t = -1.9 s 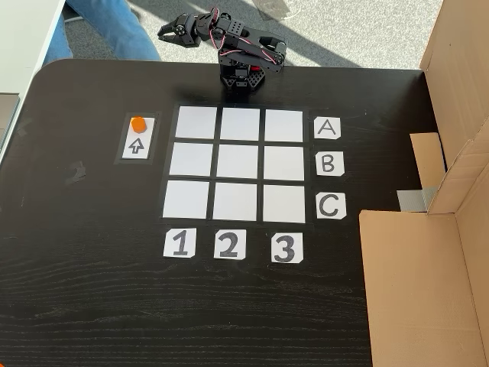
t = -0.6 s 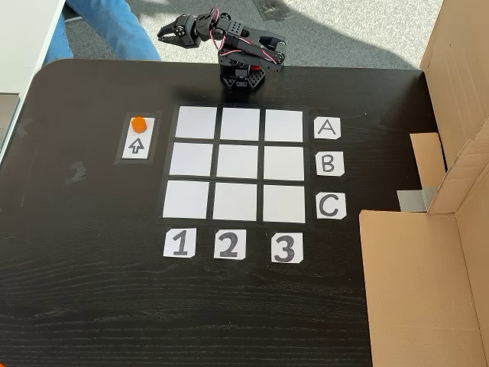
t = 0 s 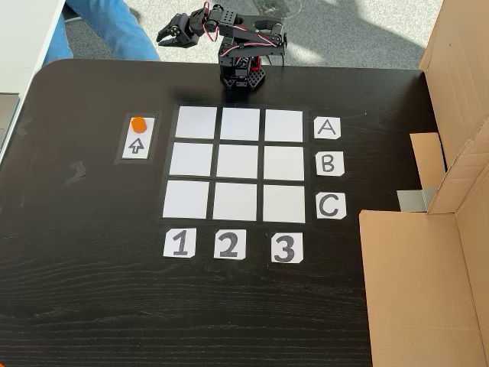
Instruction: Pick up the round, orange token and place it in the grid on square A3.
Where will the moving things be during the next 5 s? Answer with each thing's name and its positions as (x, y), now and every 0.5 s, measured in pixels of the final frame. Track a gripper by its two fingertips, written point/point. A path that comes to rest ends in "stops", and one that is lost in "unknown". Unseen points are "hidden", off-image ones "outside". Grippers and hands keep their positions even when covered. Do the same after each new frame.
round orange token: (138, 125) (138, 125) (138, 125) (138, 125) (138, 125) (138, 125) (138, 125) (138, 125) (138, 125) (139, 117) (140, 110)
gripper: (158, 44)/(158, 44) (153, 44)/(151, 42) (147, 56)/(133, 53) (139, 70)/(116, 69) (134, 89)/(111, 92) (137, 100)/(119, 111) (137, 107)/(124, 122) (143, 115)/(132, 131) (142, 119)/(131, 134) (137, 122)/(133, 129) (137, 108)/(133, 115)

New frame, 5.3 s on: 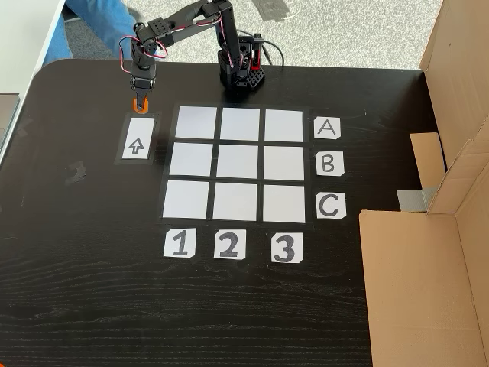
round orange token: (141, 106) (176, 102) (228, 103) (259, 105) (272, 109) (277, 115) stops
gripper: (142, 102)/(141, 109) (167, 101)/(172, 108) (224, 104)/(234, 106) (257, 105)/(268, 104) (266, 111)/(276, 110) (271, 118)/(281, 116) (273, 121)/(283, 120) (268, 120)/(291, 119) (266, 122)/(293, 123) (241, 107)/(259, 102) (161, 58)/(161, 57)

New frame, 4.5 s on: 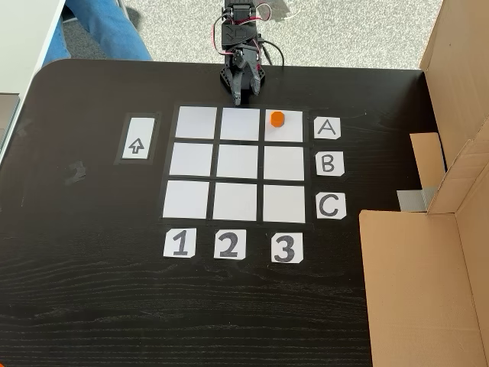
gripper: (241, 107)/(259, 102) (161, 58)/(161, 57) (132, 20)/(131, 19) (150, 32)/(150, 31) (156, 44)/(155, 44) stops

